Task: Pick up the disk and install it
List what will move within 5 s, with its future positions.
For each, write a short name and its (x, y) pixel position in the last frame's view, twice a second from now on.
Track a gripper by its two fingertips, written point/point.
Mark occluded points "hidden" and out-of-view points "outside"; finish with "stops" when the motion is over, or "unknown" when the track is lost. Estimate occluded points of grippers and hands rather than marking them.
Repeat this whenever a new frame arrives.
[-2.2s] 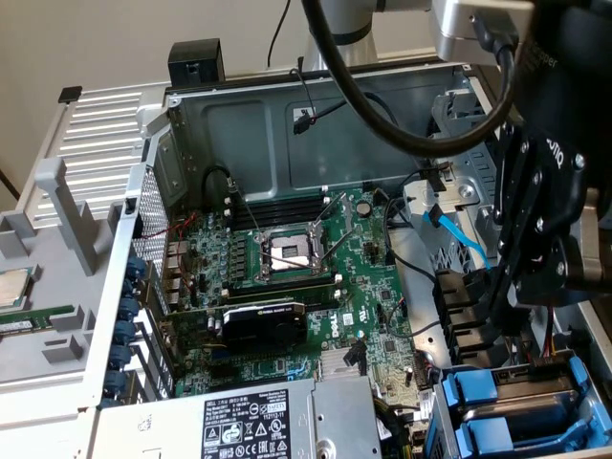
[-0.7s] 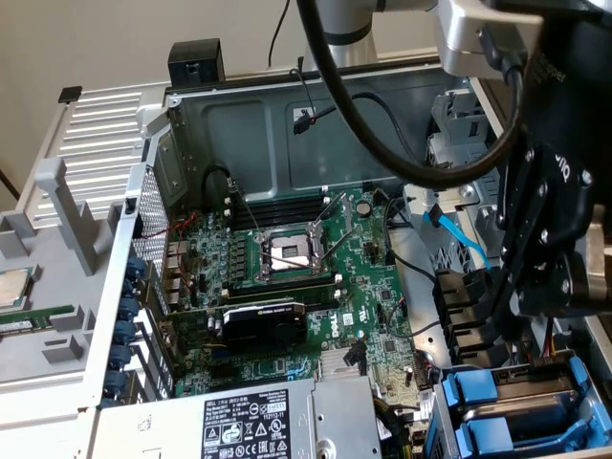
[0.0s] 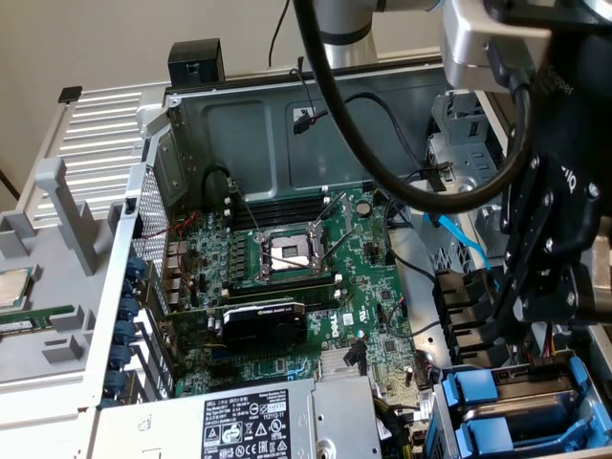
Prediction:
black robot gripper: (512, 342)/(502, 328) (513, 343)/(504, 329) (515, 344)/(506, 331) (517, 347)/(508, 334) (518, 352)/(508, 338) (517, 355)/(508, 341) (515, 358)/(507, 343) (515, 361)/(507, 347) stops

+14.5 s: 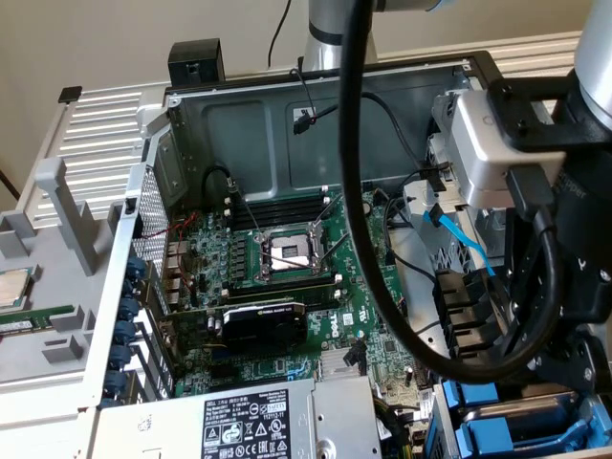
black robot gripper: (517, 377)/(509, 361) (517, 377)/(509, 362) (517, 378)/(508, 362) (517, 379)/(507, 360) (518, 381)/(505, 359) (519, 383)/(503, 357) (520, 385)/(502, 355) (520, 385)/(501, 354) (521, 387)/(500, 353) (524, 391)/(499, 351) (528, 385)/(503, 344)

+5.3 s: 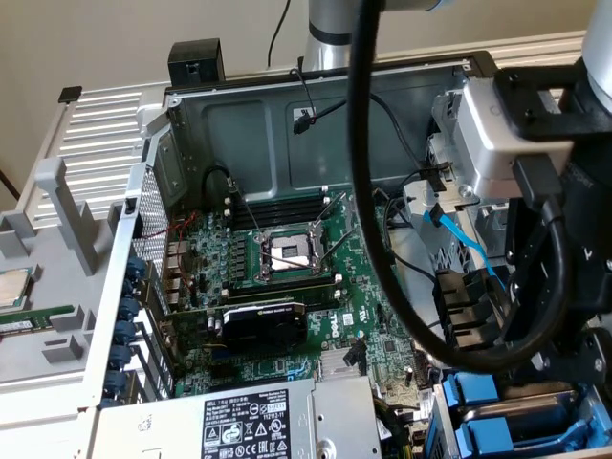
black robot gripper: (530, 381)/(505, 339) (532, 374)/(507, 333) (533, 367)/(509, 327) (535, 361)/(510, 320) (537, 354)/(512, 314) (538, 352)/(514, 313) (539, 351)/(515, 313) (540, 350)/(516, 313) (541, 349)/(517, 313) (539, 348)/(521, 311) (537, 347)/(523, 310)

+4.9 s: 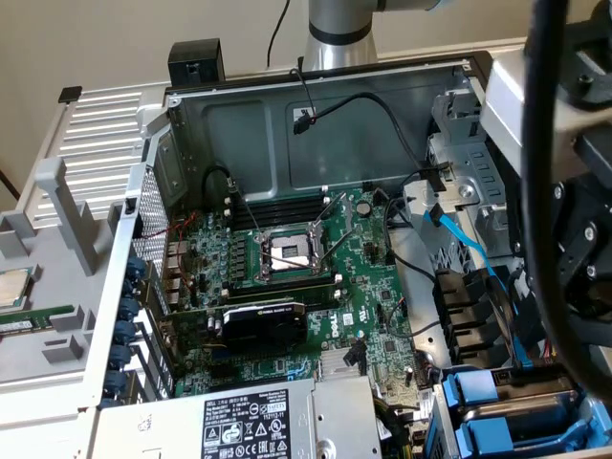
black robot gripper: (537, 347)/(523, 310) (534, 347)/(524, 310) (530, 347)/(526, 310) (527, 347)/(527, 310) (527, 348)/(527, 311) (529, 350)/(527, 313) (530, 353)/(527, 315) (532, 355)/(528, 317) (535, 357)/(530, 319) (539, 357)/(533, 321) (541, 356)/(535, 321)

